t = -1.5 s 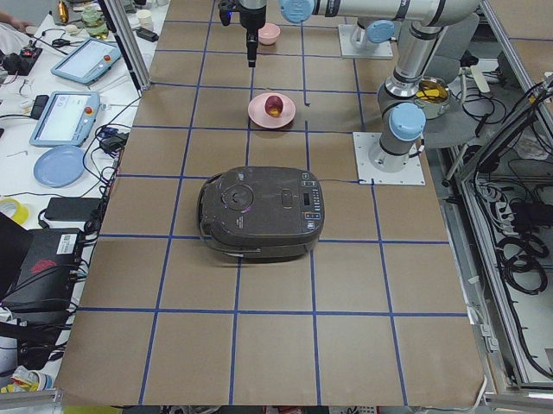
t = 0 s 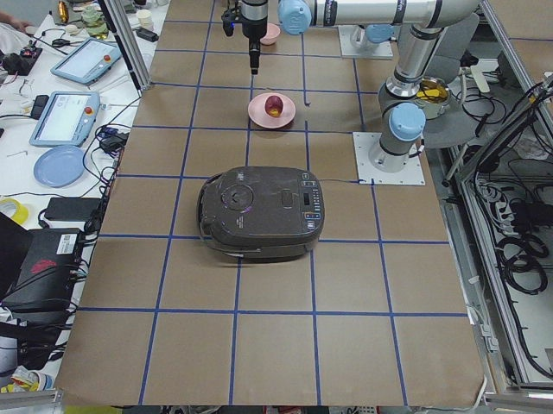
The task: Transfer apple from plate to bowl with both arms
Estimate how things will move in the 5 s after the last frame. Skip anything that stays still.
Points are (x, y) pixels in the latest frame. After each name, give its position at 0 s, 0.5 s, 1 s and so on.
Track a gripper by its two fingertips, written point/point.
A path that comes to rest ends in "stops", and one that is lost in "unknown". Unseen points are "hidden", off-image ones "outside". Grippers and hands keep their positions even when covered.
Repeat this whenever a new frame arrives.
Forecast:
red apple: (274, 106) (274, 106) (274, 106) (274, 106) (274, 106) (274, 106) (274, 106) (273, 105) (272, 103) (270, 99) (266, 84)
pink bowl: (268, 34) hidden hidden hidden hidden hidden hidden (262, 47) hidden hidden hidden
robot's left gripper: (255, 76)/(254, 59) (255, 81)/(254, 65) (259, 91)/(259, 75) (265, 103)/(266, 88) (272, 109)/(272, 94) (273, 115)/(273, 100) (277, 118)/(278, 104) (272, 117)/(274, 104) (272, 115)/(273, 105) (269, 108)/(269, 97) (262, 90)/(261, 79)
robot's right gripper: outside outside outside (269, 21)/(268, 11) (269, 34)/(269, 26) (269, 32)/(269, 31) (265, 32)/(265, 32) (267, 49)/(267, 48) (275, 58)/(275, 57) (263, 48)/(264, 40) (242, 8)/outside

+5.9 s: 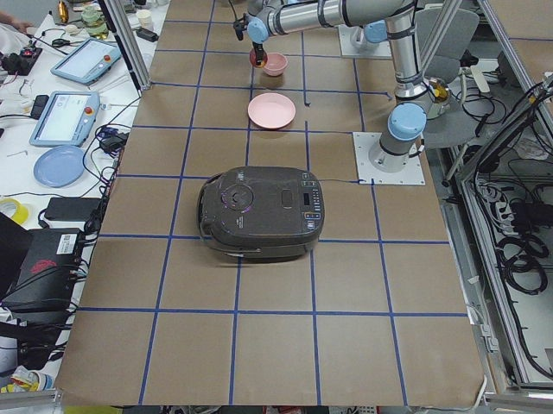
red apple: (258, 58) (265, 59) (271, 60) (274, 61) stops
robot's left gripper: (259, 67)/(256, 58) (267, 65)/(264, 56) (273, 66)/(269, 57) (274, 69)/(271, 61) (277, 70)/(273, 61) (278, 76)/(273, 65) (269, 70)/(264, 57) (260, 67)/(257, 53) (251, 75)/(253, 60) (245, 75)/(248, 60) (248, 62)/(252, 46)

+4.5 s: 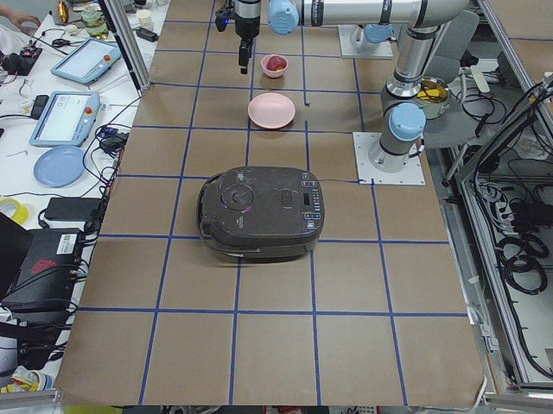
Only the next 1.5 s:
robot's left gripper: (245, 76)/(248, 61) (248, 63)/(252, 47) (252, 61)/(256, 45) (252, 63)/(257, 47)

